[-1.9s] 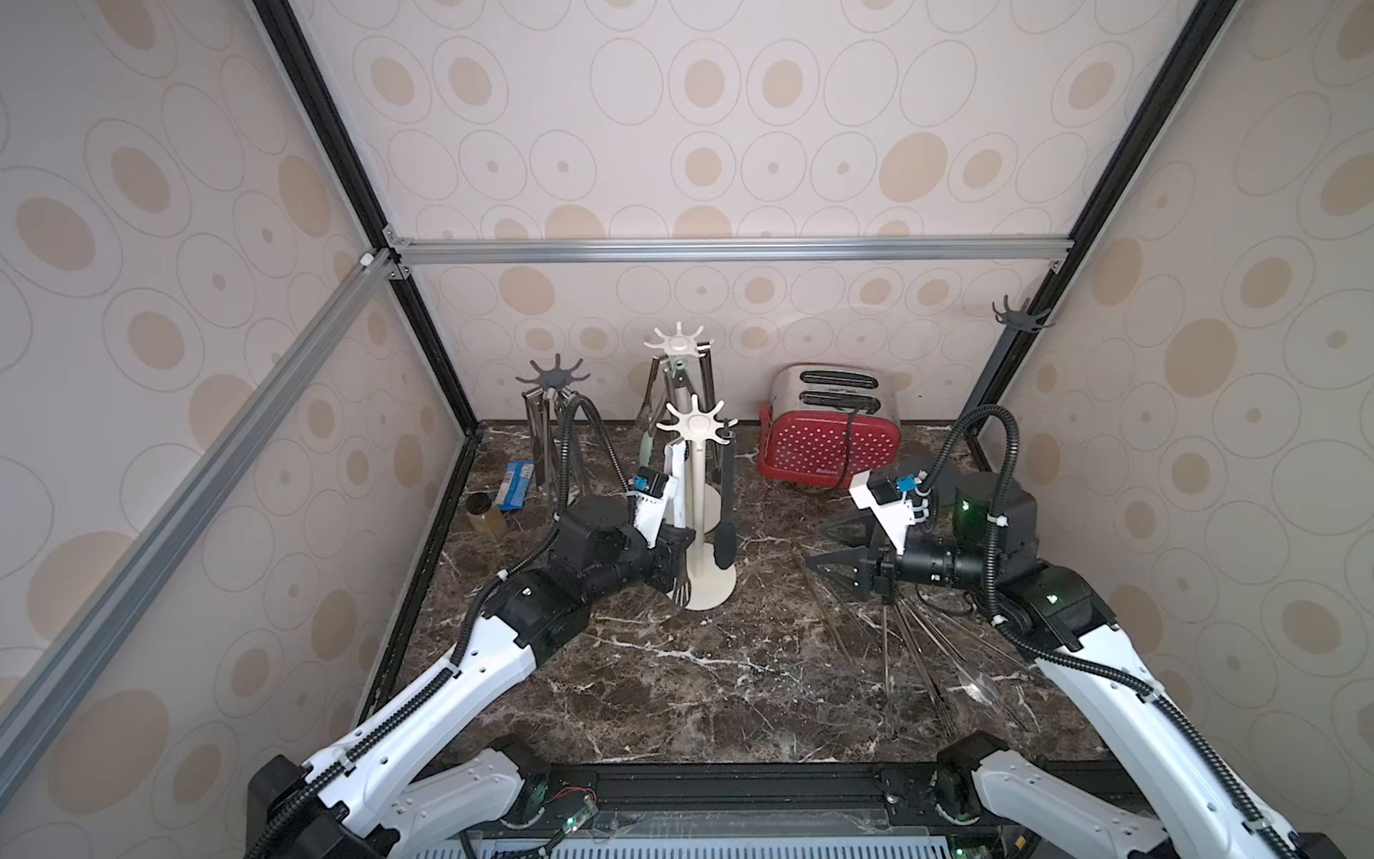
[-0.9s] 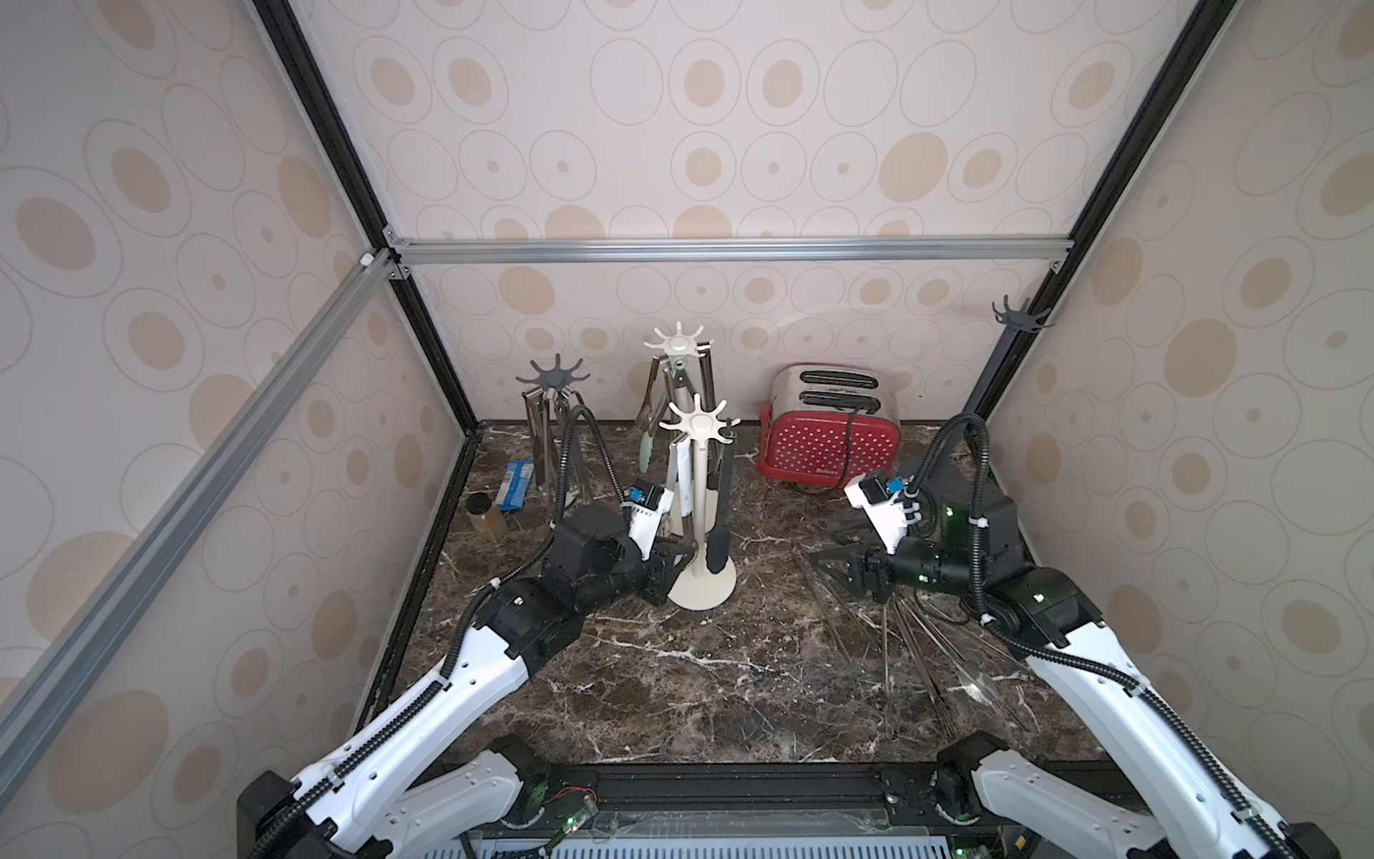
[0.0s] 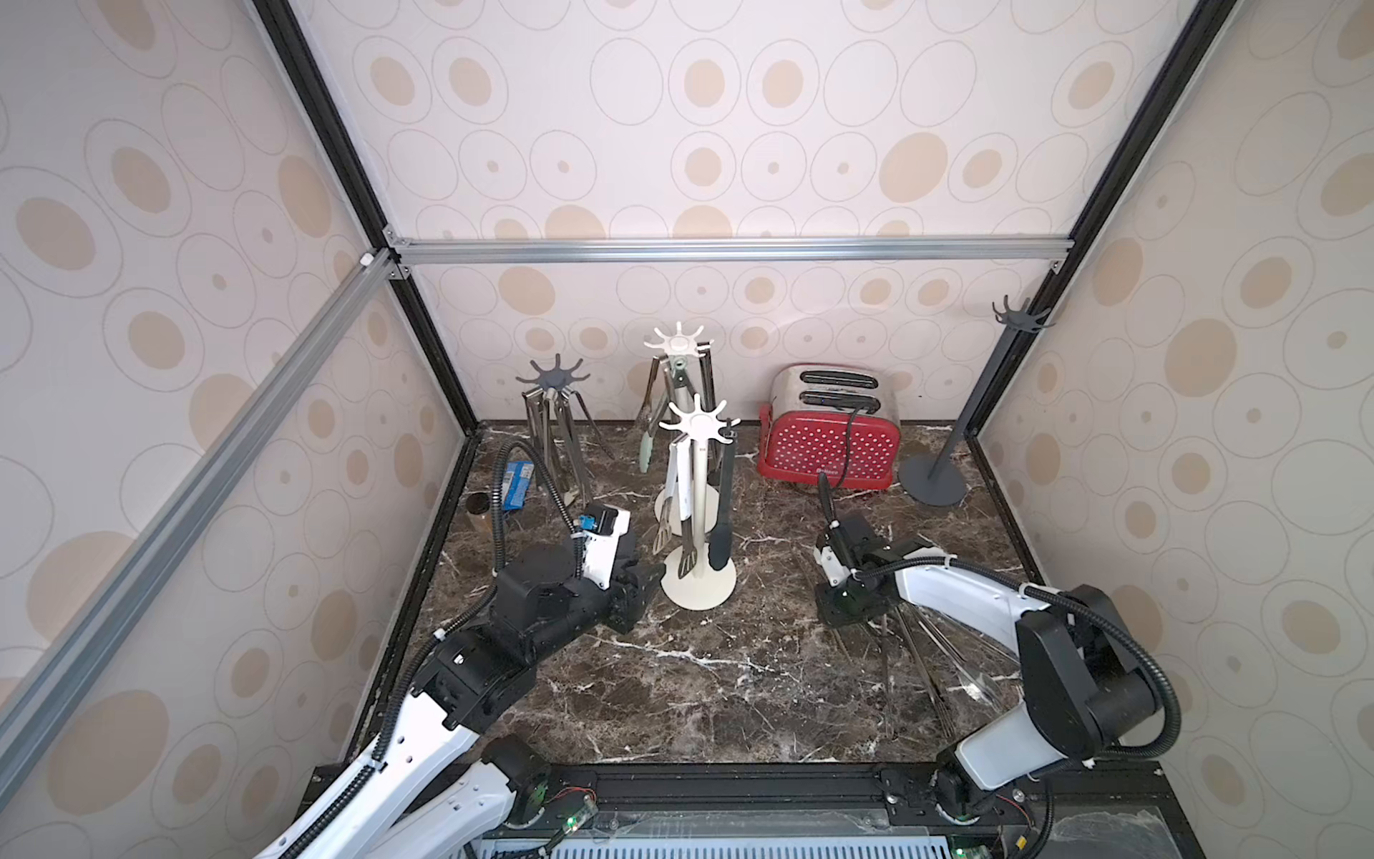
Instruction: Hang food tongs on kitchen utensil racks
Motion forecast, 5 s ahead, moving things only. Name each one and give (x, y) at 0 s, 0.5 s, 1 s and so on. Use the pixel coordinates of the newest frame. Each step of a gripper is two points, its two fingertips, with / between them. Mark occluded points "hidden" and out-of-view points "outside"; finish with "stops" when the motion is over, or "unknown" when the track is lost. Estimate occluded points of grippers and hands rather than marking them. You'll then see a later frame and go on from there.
slim steel tongs: (897, 634) (895, 634) (882, 623) (824, 548) (772, 488) (736, 489) (713, 492) (709, 499) (705, 504) stops
robot's right gripper: (820, 617)/(835, 615) (821, 615)/(823, 614) (819, 600)/(820, 600) (809, 537)/(809, 537) (783, 524)/(783, 524) (738, 527)/(738, 527) (722, 530)/(722, 530) (712, 537)/(712, 537) (710, 544)/(710, 544) stops

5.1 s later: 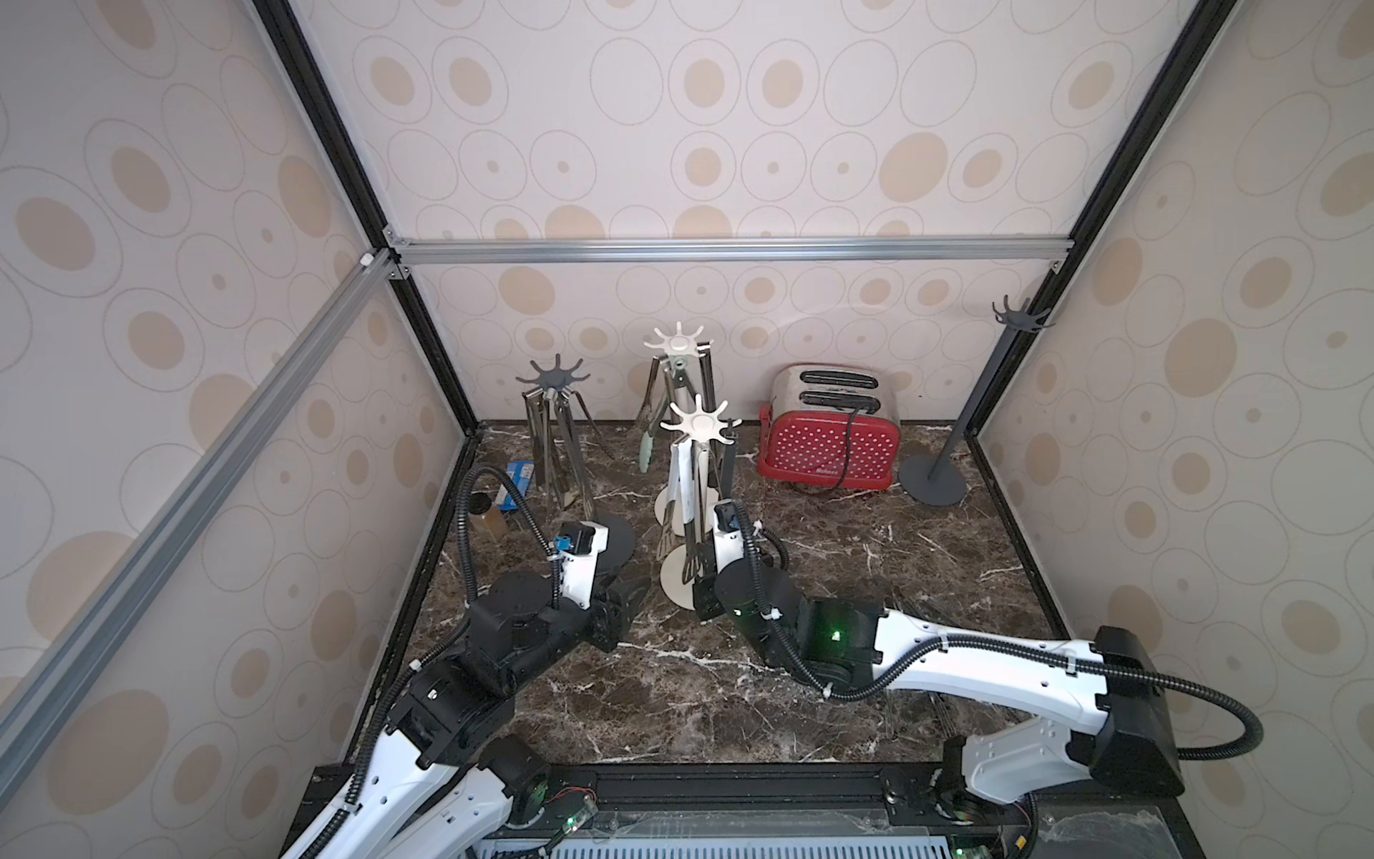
dark gray utensil rack: (973, 404) (973, 404) (973, 404) (973, 404) (973, 404) (973, 404) (973, 404) (973, 404) (974, 406) (976, 409) (945, 407)
robot's left gripper: (625, 569)/(651, 579) (625, 569)/(651, 579) (626, 570)/(651, 580) (629, 572)/(653, 583) (658, 572)/(678, 583) (650, 565)/(677, 582) (642, 551)/(674, 570) stops
robot's right gripper: (703, 545)/(703, 545) (702, 549)/(705, 548) (697, 558)/(713, 552) (749, 562)/(780, 554) (904, 511)/(943, 520) (938, 465)/(976, 478) (943, 425)/(983, 434) (951, 404)/(988, 411) (967, 396)/(982, 399) (969, 399)/(977, 400) (982, 415)/(989, 416)

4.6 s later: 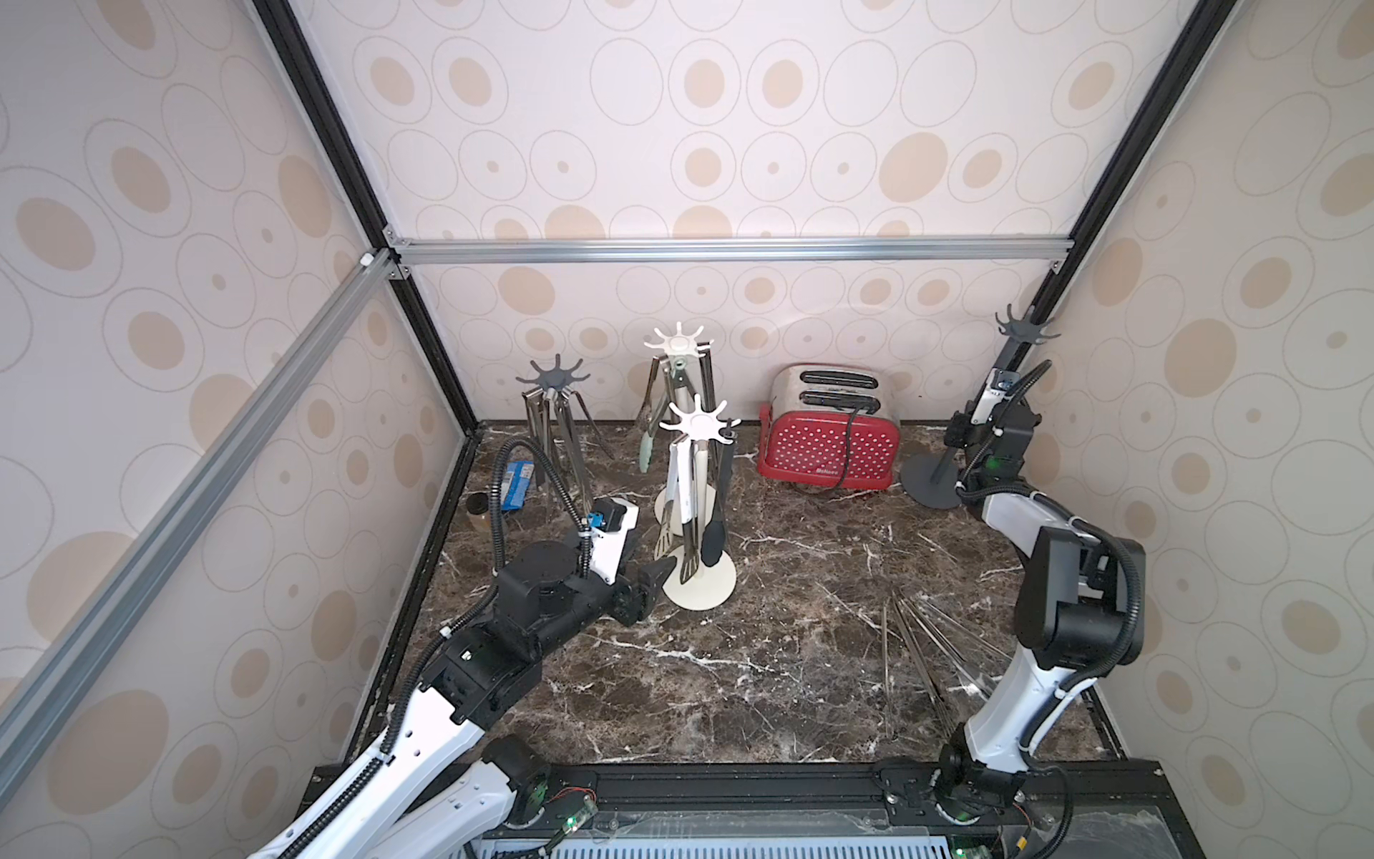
dark gray utensil rack: (977, 410) (933, 406) (875, 422) (812, 470) (812, 494) (818, 503) stops
robot's left gripper: (643, 542)/(676, 559) (641, 546)/(673, 564) (638, 551)/(670, 569) (637, 557)/(669, 574) (637, 557)/(669, 575) (639, 558)/(671, 576) (639, 556)/(671, 573) (638, 548)/(669, 563) (662, 541)/(689, 557) (757, 555)/(786, 578) (845, 610)/(875, 629)
robot's right gripper: (971, 403)/(979, 404) (986, 408)/(994, 410) (864, 409)/(872, 407) (805, 462)/(813, 459) (802, 491)/(809, 488) (813, 499)/(820, 498) (815, 497)/(832, 494) (818, 498)/(851, 494) (870, 512)/(908, 515) (944, 526)/(983, 541) (997, 552)/(1035, 578)

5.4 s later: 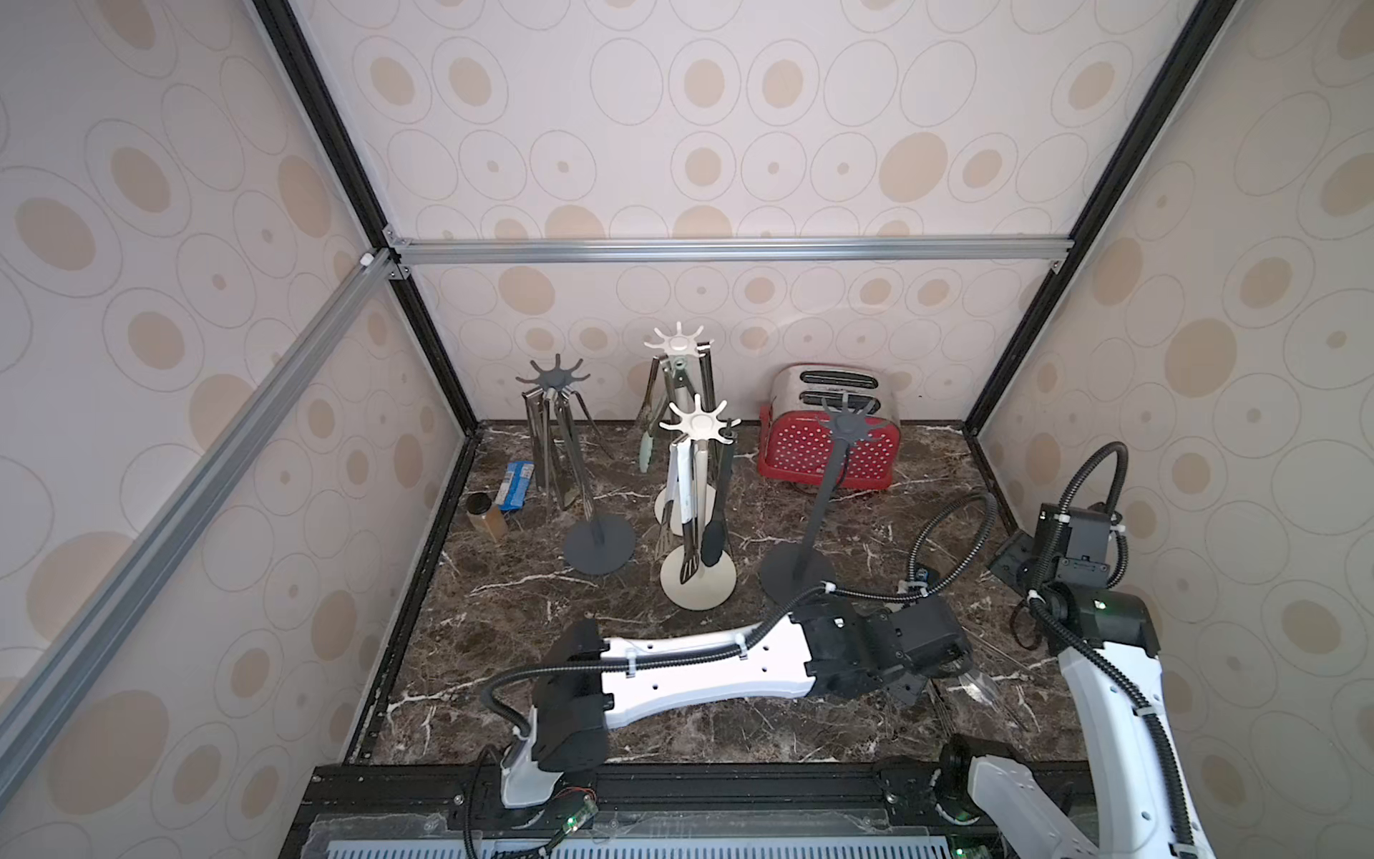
long steel tongs: (906, 657) (906, 657) (906, 657) (906, 657) (906, 655) (907, 649) (901, 641) (842, 601) (815, 538) (803, 508) (803, 504)
robot's left gripper: (889, 646)/(920, 662) (890, 665)/(920, 678) (877, 659)/(902, 670) (874, 659)/(881, 661) (862, 656)/(864, 656) (844, 627)/(846, 628) (869, 612)/(871, 613) (819, 585)/(821, 587) (788, 531)/(790, 532) (783, 502)/(785, 503) (785, 497)/(787, 498)
robot's right gripper: (1012, 551)/(1052, 581) (1016, 548)/(1056, 579) (1008, 548)/(1048, 579) (1001, 551)/(1040, 580) (996, 551)/(1034, 579) (979, 543)/(1015, 569) (976, 545)/(1013, 570) (967, 547)/(1004, 568) (952, 536)/(986, 553) (940, 531)/(973, 545) (937, 531)/(969, 544)

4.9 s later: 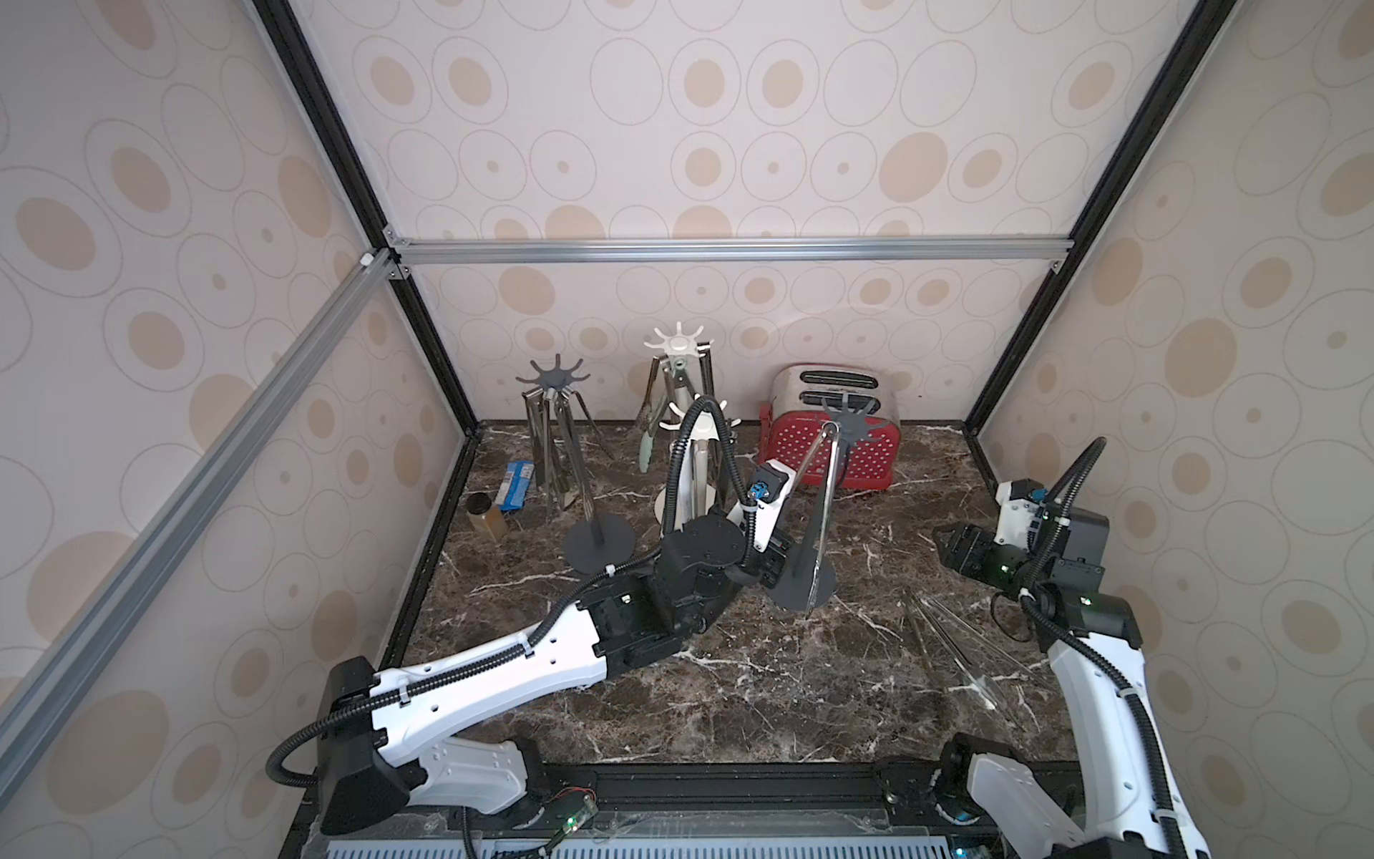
robot's left gripper: (786, 499)/(788, 500) (791, 500)/(793, 500) (793, 499)/(795, 500) (788, 493)/(790, 494) (789, 491)/(791, 492) (789, 490)/(791, 491) (792, 499)/(794, 500) (790, 505)/(791, 506) (799, 501)/(801, 502) (786, 524)/(793, 528) (784, 527)/(792, 532)

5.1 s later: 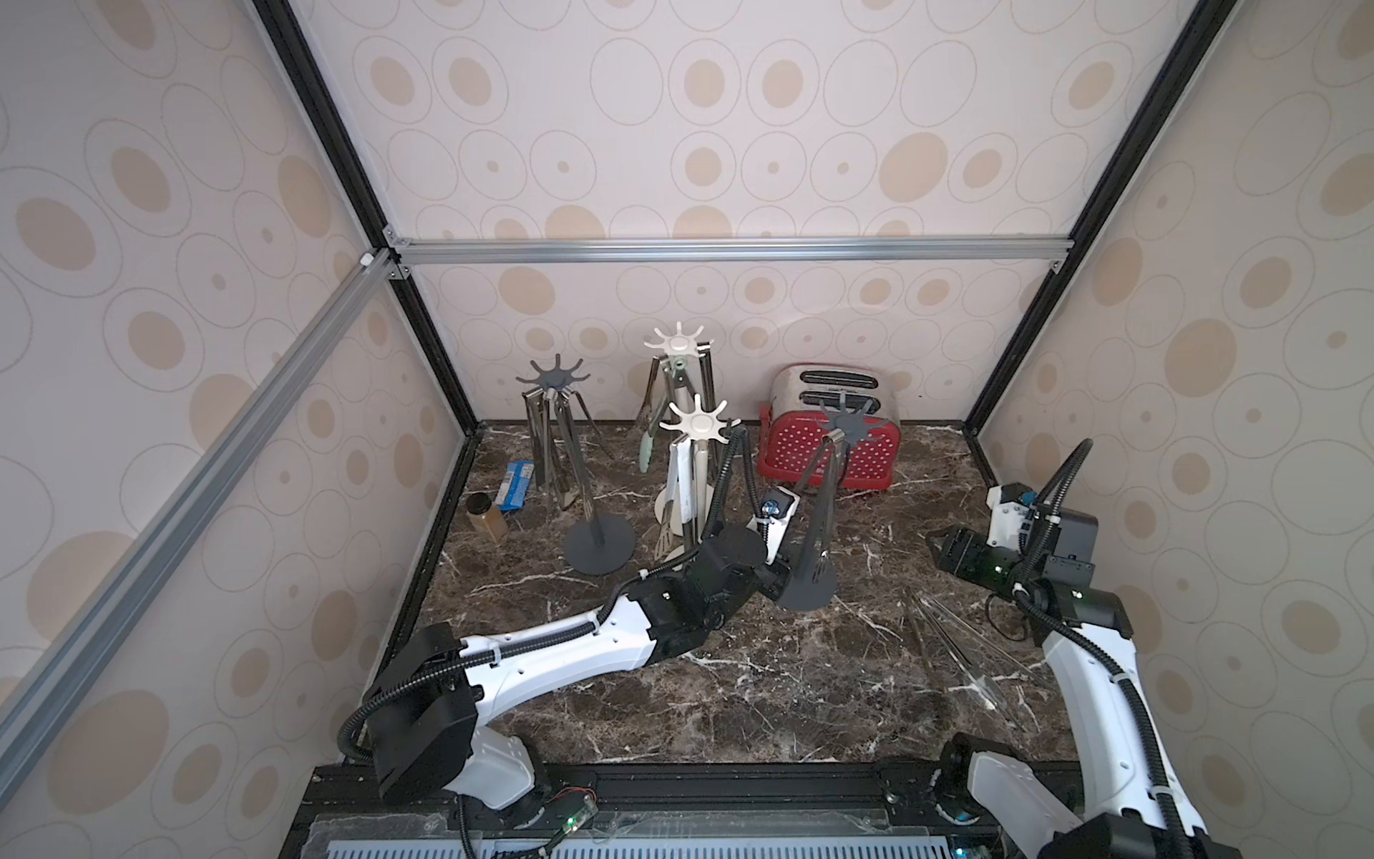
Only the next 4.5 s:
shiny flat-tip steel tongs: (960, 651) (960, 651) (960, 651) (960, 651) (959, 650) (958, 649) (956, 647) (955, 646) (952, 643) (931, 621)
robot's left gripper: (784, 527)/(793, 532) (781, 527)/(795, 535) (762, 520)/(781, 531) (746, 551)/(765, 563) (741, 552)/(761, 564) (742, 554)/(762, 566) (742, 555)/(763, 566) (746, 558)/(766, 570) stops
robot's right gripper: (930, 536)/(961, 549) (934, 541)/(967, 555) (952, 578)/(988, 594) (953, 606)/(977, 616) (937, 621)/(964, 629) (930, 615)/(953, 622) (920, 609)/(936, 614) (915, 607)/(932, 613) (916, 599)/(929, 603) (901, 582)/(912, 587)

